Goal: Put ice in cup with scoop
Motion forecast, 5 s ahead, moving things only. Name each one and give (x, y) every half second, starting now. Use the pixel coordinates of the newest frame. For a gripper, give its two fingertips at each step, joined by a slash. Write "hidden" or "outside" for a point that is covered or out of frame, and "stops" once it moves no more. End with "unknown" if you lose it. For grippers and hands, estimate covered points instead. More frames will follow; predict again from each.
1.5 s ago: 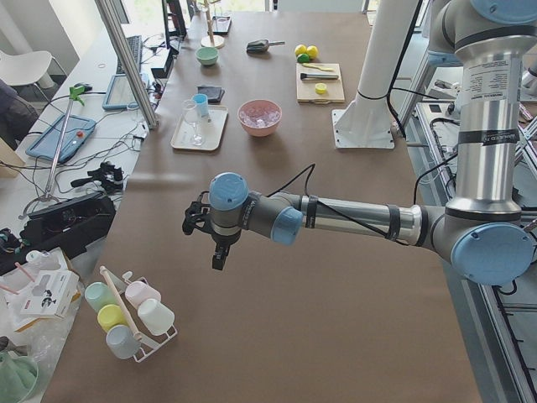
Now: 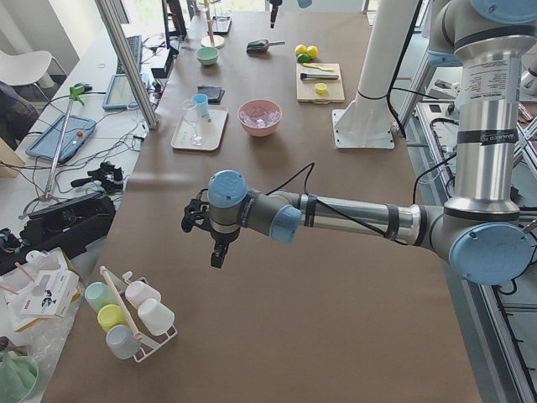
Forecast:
metal scoop: (261, 46) (261, 46) (261, 46) (261, 46) (261, 43) (260, 41) (259, 44) (257, 47) (258, 58) (260, 67) (263, 75)
robot's left gripper: (220, 263)/(229, 236) (220, 263)/(229, 236) (220, 253)/(231, 227) (226, 204)/(241, 186) (239, 171)/(258, 159) (253, 154)/(273, 150) (256, 156)/(276, 154) (255, 148)/(274, 148) (254, 143)/(273, 143) stops
robot's right gripper: (273, 38)/(274, 31) (275, 47)/(277, 41) (277, 51)/(278, 45) (277, 52)/(277, 50) (278, 51)/(278, 50) (275, 40)/(274, 39) (272, 37)/(271, 36) (273, 42)/(270, 41) (270, 49)/(266, 48) (270, 52)/(266, 51) (271, 58)/(268, 57)

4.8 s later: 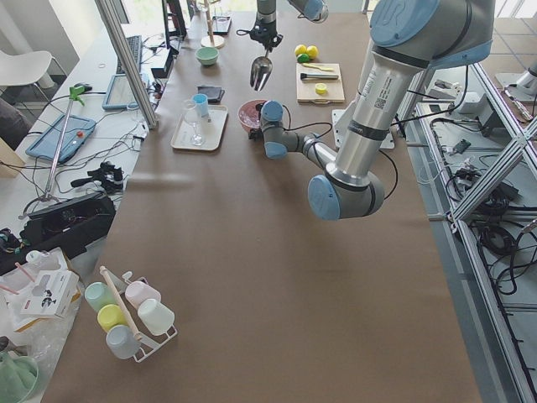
metal scoop: (262, 71) (264, 80) (264, 88) (263, 95) (263, 97) (262, 99) (262, 101) (261, 101) (261, 101) (258, 96) (255, 91)
robot's right gripper: (271, 54)/(267, 53) (272, 62)/(268, 61) (274, 69)/(270, 68) (271, 74)/(267, 73) (269, 84)/(265, 83) (270, 88)/(266, 87) (271, 96)/(267, 95) (273, 99)/(269, 98) (272, 97)/(268, 96) (271, 98)/(267, 97) (269, 93)/(265, 92)

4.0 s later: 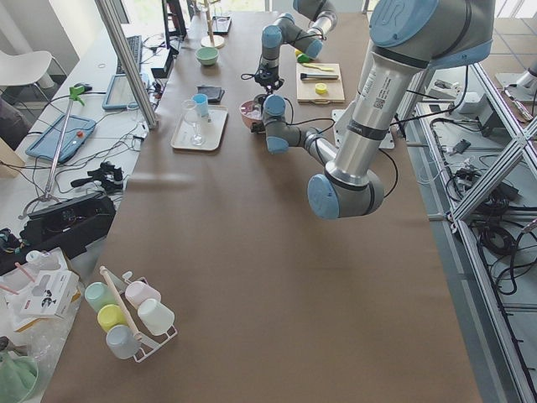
metal scoop: (261, 102) (258, 96) (255, 91) (245, 82) (225, 71) (216, 71) (215, 71) (215, 71) (213, 68) (213, 66) (215, 64)
robot's left gripper: (257, 133)/(275, 132) (257, 133)/(275, 132) (257, 134)/(275, 133) (257, 136)/(276, 135) (258, 141)/(277, 140) (260, 142)/(279, 141) (258, 147)/(278, 145) (260, 145)/(280, 142) (249, 152)/(269, 146) (235, 168)/(253, 154) (201, 204)/(215, 182)
robot's right gripper: (272, 97)/(268, 96) (271, 98)/(268, 97) (269, 93)/(265, 92) (262, 81)/(259, 80) (248, 72)/(246, 71) (239, 70)/(237, 69) (237, 67)/(235, 65) (236, 61)/(233, 59) (232, 57)/(230, 55) stops

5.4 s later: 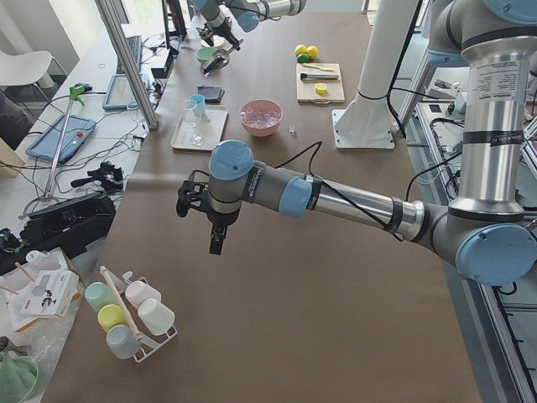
metal scoop: (217, 61) (234, 50) (249, 40) (259, 39) (260, 40) (261, 40) (262, 41) (263, 44) stops
robot's left gripper: (215, 250)/(221, 222) (231, 280)/(234, 250) (229, 287)/(232, 258) (229, 285)/(233, 256) (228, 284)/(232, 255) stops
robot's right gripper: (240, 54)/(238, 52) (257, 46)/(256, 44) (269, 47)/(268, 45) (278, 46)/(277, 44) (280, 47)/(280, 46) (280, 48)/(280, 46) (280, 47)/(280, 45) (278, 43)/(279, 37) (280, 27)/(280, 21) (285, 16)/(285, 10) (285, 15)/(285, 8)

